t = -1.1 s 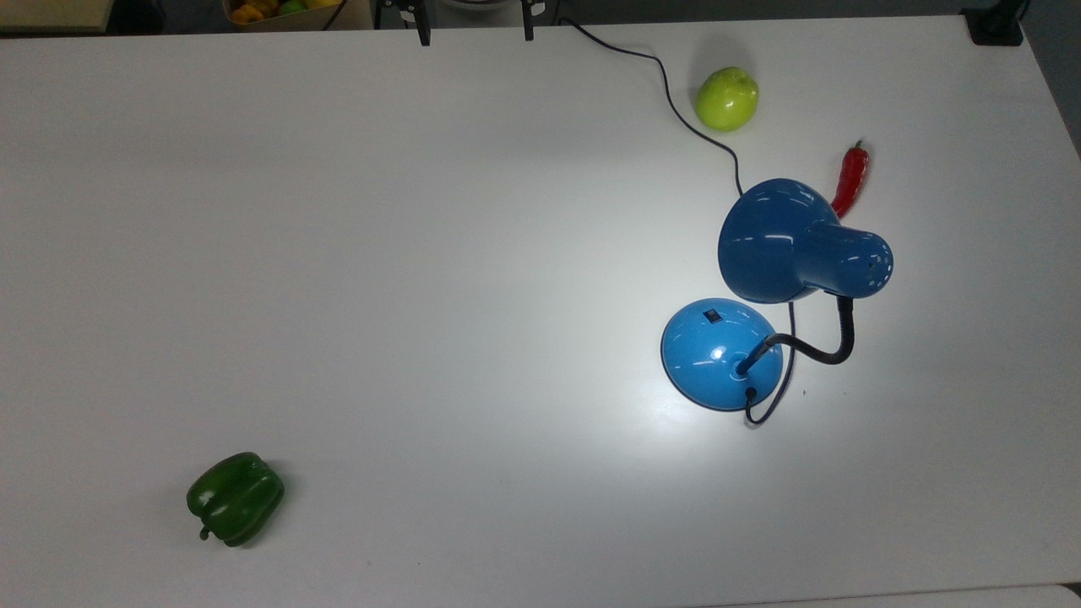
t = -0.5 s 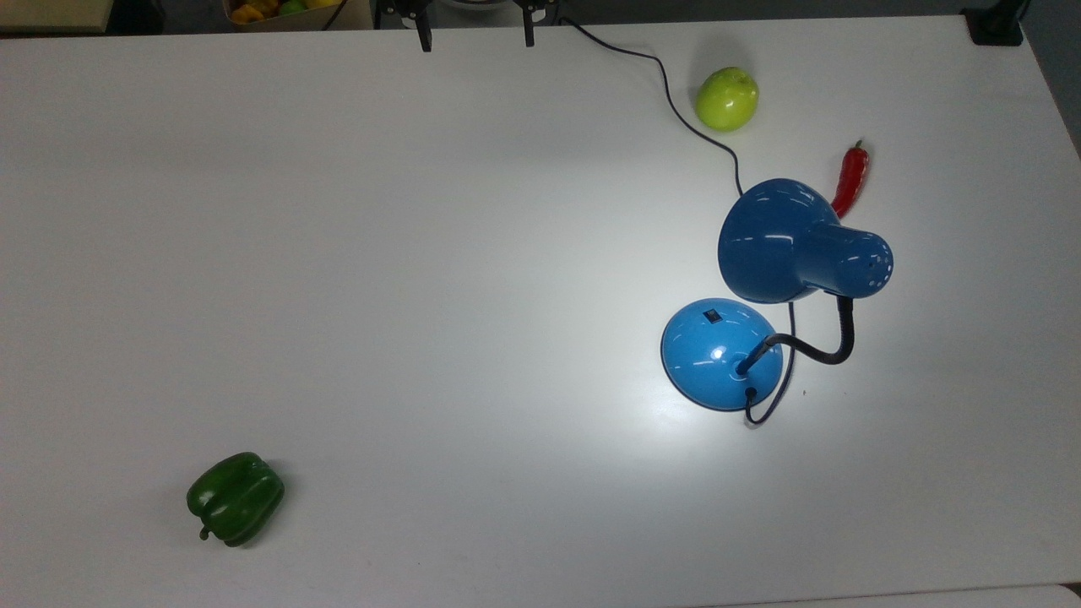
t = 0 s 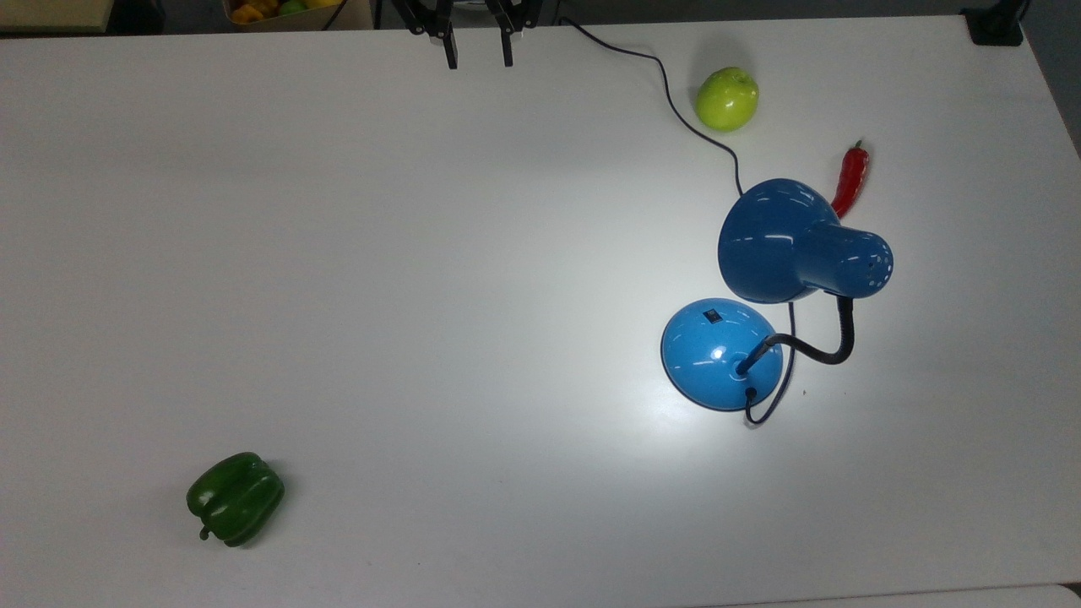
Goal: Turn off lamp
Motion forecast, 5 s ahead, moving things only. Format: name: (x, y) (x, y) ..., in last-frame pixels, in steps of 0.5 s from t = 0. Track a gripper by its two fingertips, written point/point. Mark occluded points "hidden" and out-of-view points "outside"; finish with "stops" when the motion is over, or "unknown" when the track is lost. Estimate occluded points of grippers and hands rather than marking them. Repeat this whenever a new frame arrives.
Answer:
gripper: (455, 61)/(507, 59) (488, 74)/(500, 73) (535, 108)/(536, 108) (581, 185)/(582, 185) (625, 240)/(625, 239) (680, 273)/(681, 273) (703, 298)/(703, 298) (703, 314)/(704, 314) stops

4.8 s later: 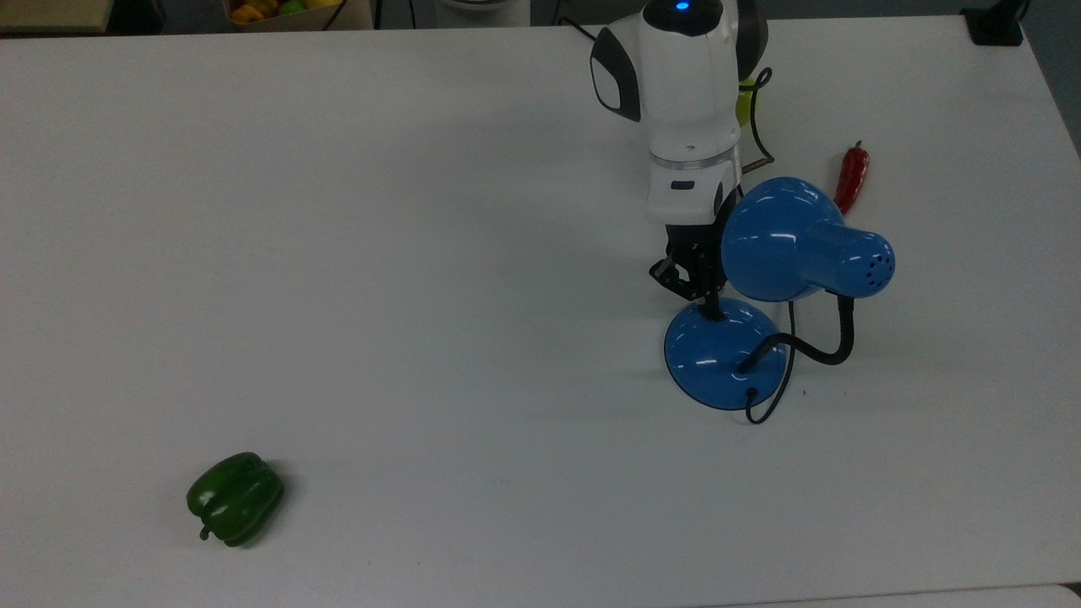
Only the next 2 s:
gripper: (709, 316)/(709, 316) (704, 308)/(705, 308) (642, 238)/(677, 226) (562, 106)/(634, 92) (471, 1)/outside

